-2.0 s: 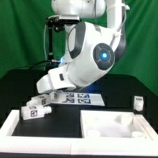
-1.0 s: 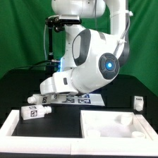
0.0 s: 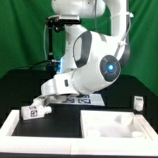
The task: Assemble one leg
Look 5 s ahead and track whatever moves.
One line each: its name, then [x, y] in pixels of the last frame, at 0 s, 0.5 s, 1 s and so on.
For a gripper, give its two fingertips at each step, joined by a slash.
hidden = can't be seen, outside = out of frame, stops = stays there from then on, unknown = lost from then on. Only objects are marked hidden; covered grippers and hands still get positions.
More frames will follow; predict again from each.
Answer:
white table leg with markers: [58, 97] [58, 97] [65, 89] [74, 79] [89, 79] [91, 79] [105, 91] [118, 99] [126, 105] [132, 111] [141, 115]
gripper: [53, 94]/[69, 93] [55, 95]/[66, 94] [60, 91]/[67, 90] [72, 77]/[80, 77] [85, 76]/[93, 76] [88, 72]/[98, 72] [100, 85]/[111, 85] [108, 90]/[120, 91] [123, 99]/[134, 99] [125, 101]/[137, 101] [134, 109]/[146, 108]

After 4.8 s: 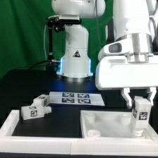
white table leg with markers: [141, 116] [142, 114] [142, 116] [141, 119] [140, 122] [139, 121] [138, 121] [138, 121] [138, 121] [140, 122] [142, 122]
gripper: [134, 107]/[145, 107] [135, 109]/[147, 108] [136, 107]/[147, 106] [134, 113]/[145, 112] [134, 114]/[145, 114] [128, 115]/[150, 114] [123, 117]/[150, 115] [123, 118]/[150, 116] [131, 117]/[143, 117] [136, 116]/[146, 120] [138, 115]/[146, 121]

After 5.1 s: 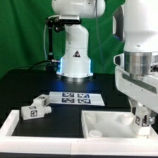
white table leg with markers: [142, 122] [143, 122] [144, 122] [146, 122] [145, 122] [143, 123] [142, 123] stops
gripper: [138, 115]/[146, 121] [133, 114]/outside [132, 118]/[157, 119] [139, 118]/[152, 119] [140, 117]/[151, 120] [140, 118]/[147, 122] [132, 116]/[157, 122] [131, 117]/outside [132, 120]/[156, 119] [137, 119]/[149, 121] [137, 119]/[145, 122]

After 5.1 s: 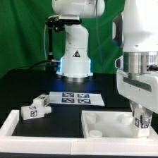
gripper: [138, 119]/[144, 122] [135, 116]/[153, 123] [131, 119]/[157, 123] [130, 120]/[157, 120] [137, 120]/[149, 121] [136, 119]/[144, 122] [134, 117]/[146, 123] [132, 118]/[157, 123] [129, 120]/[157, 121] [136, 120]/[149, 121] [136, 119]/[145, 122]

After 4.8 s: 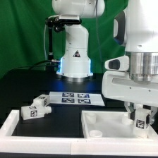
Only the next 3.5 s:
white table leg with markers: [142, 124] [143, 124] [143, 124] [143, 124] [141, 124] [138, 124] [135, 123] [136, 123]
white square tabletop: [114, 127] [114, 126] [114, 126] [114, 126] [113, 126] [112, 125] stops
gripper: [135, 120]/[147, 122] [137, 118]/[140, 122] [132, 116]/[144, 123] [129, 118]/[154, 123] [129, 120]/[154, 122] [133, 120]/[145, 122] [130, 119]/[142, 122] [129, 115]/[151, 119]

